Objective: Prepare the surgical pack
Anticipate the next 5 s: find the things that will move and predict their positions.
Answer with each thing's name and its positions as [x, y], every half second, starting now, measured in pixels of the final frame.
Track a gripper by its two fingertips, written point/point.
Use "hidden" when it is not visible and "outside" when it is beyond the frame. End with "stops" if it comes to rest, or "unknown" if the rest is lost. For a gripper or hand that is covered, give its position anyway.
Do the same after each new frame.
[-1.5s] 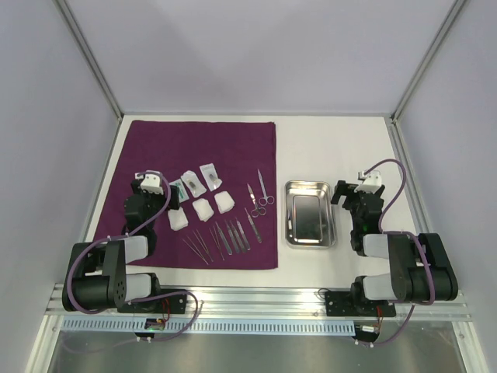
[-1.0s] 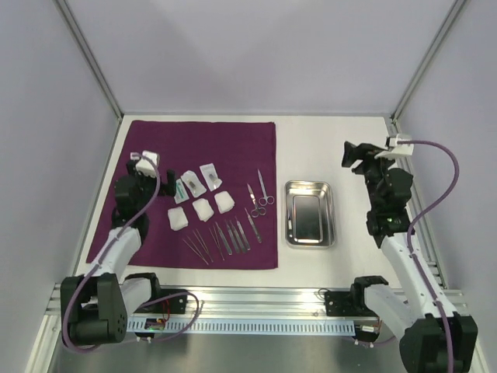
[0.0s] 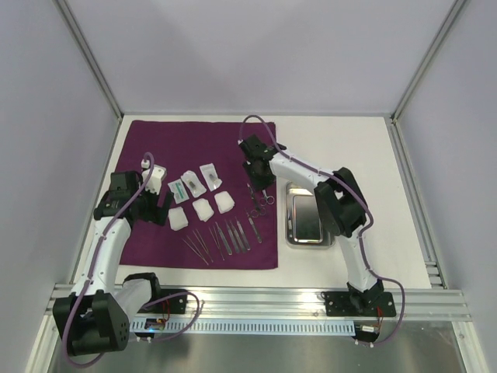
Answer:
robot's right gripper: [259, 190]/[263, 188] [263, 192]/[267, 191] [263, 190]/[267, 188] [263, 190]/[265, 189] [258, 172]/[258, 172] [262, 189]/[265, 188] [263, 189]/[264, 189] [264, 189]/[264, 189] [265, 190]/[266, 190] [265, 192]/[265, 192] [269, 198]/[272, 197]

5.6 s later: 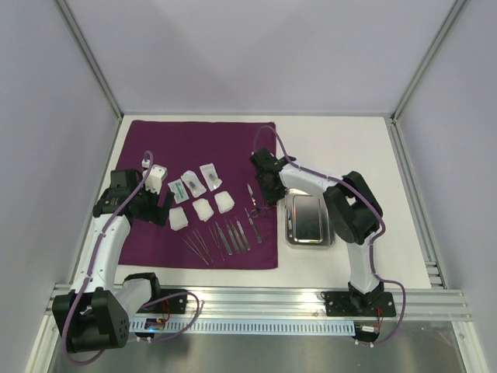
robot's right gripper: [270, 203]/[274, 201] [271, 202]/[271, 202] [268, 197]/[268, 197] [270, 202]/[270, 202] [270, 204]/[273, 203] [259, 194]/[264, 192] [262, 195]/[266, 194] [267, 191]/[271, 190] [266, 194]/[268, 193] stops

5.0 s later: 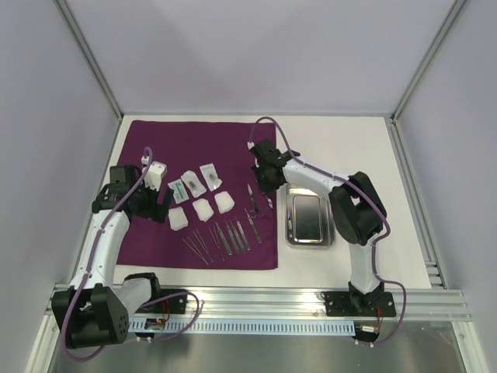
large steel scissors: [266, 196] [264, 199] [266, 200] [262, 202] [258, 205] [255, 206] [255, 206] [255, 206] stops
robot's right gripper: [265, 192]/[265, 192] [262, 193]/[262, 193] [265, 196]/[265, 196] [264, 201]/[264, 201] [262, 202]/[262, 202] [262, 202]/[264, 201] [262, 200]/[268, 198] [255, 202]/[261, 200] [253, 204]/[259, 202] [257, 201]/[257, 201] [258, 202]/[258, 202]

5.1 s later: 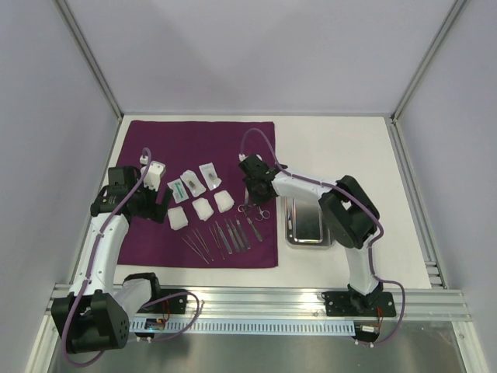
large steel scissors: [259, 204] [256, 202] [257, 203] [257, 203] [258, 203] [258, 203] [260, 205] [261, 204] [273, 203] [306, 218] [297, 222]
robot's right gripper: [258, 202]/[258, 202] [256, 200]/[256, 200] [258, 200]/[260, 199] [256, 204]/[262, 202] [258, 202]/[259, 202] [260, 203]/[260, 203] [260, 204]/[261, 204] [261, 203]/[261, 203] [268, 189]/[268, 189] [307, 222]/[307, 222] [296, 221]/[300, 221]

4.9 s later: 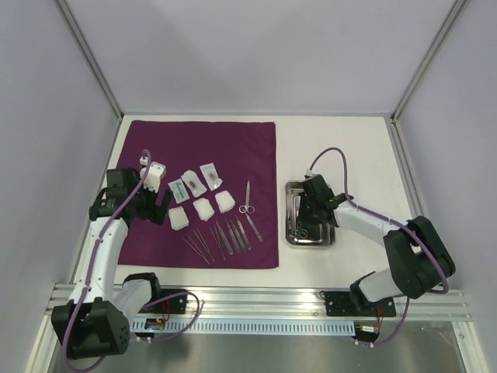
small steel scissors: [247, 200] [247, 200] [247, 200] [246, 200] [246, 200] [246, 204] [250, 201] [303, 218] [307, 225] stops
robot's left gripper: [141, 204]/[166, 213] [140, 205]/[165, 214] [139, 206]/[163, 215] [139, 207]/[164, 216] [140, 207]/[164, 216] [139, 206]/[164, 216] [139, 206]/[164, 216] [139, 206]/[164, 216] [138, 208]/[163, 217] [134, 211]/[158, 220] [132, 214]/[157, 223]
robot's right gripper: [298, 221]/[299, 221] [280, 195]/[292, 195] [249, 195]/[258, 194] [243, 198]/[251, 197] [246, 198]/[247, 198] [247, 203]/[247, 203] [250, 199]/[250, 199] [304, 212]/[304, 212] [302, 223]/[307, 223] [265, 203]/[271, 202] [249, 224]/[254, 222]

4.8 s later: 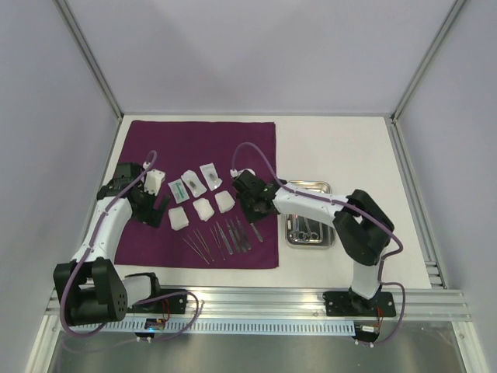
steel scalpel handle: [254, 226] [254, 227] [255, 228] [258, 224] [304, 216] [307, 221] [310, 224] stops
robot's left gripper: [132, 215]/[157, 224] [133, 213]/[157, 222] [133, 212]/[157, 221] [133, 212]/[157, 221] [134, 212]/[158, 221] [134, 212]/[158, 221] [134, 212]/[158, 221] [117, 216]/[143, 222] [134, 210]/[156, 217] [150, 204]/[168, 212] [148, 206]/[167, 213]
robot's right gripper: [249, 220]/[254, 217] [250, 224]/[253, 222] [253, 225]/[254, 224] [254, 221]/[254, 221] [304, 208]/[304, 208] [309, 221]/[309, 221] [288, 209]/[299, 207] [243, 225]/[249, 223] [240, 230]/[244, 228] stops

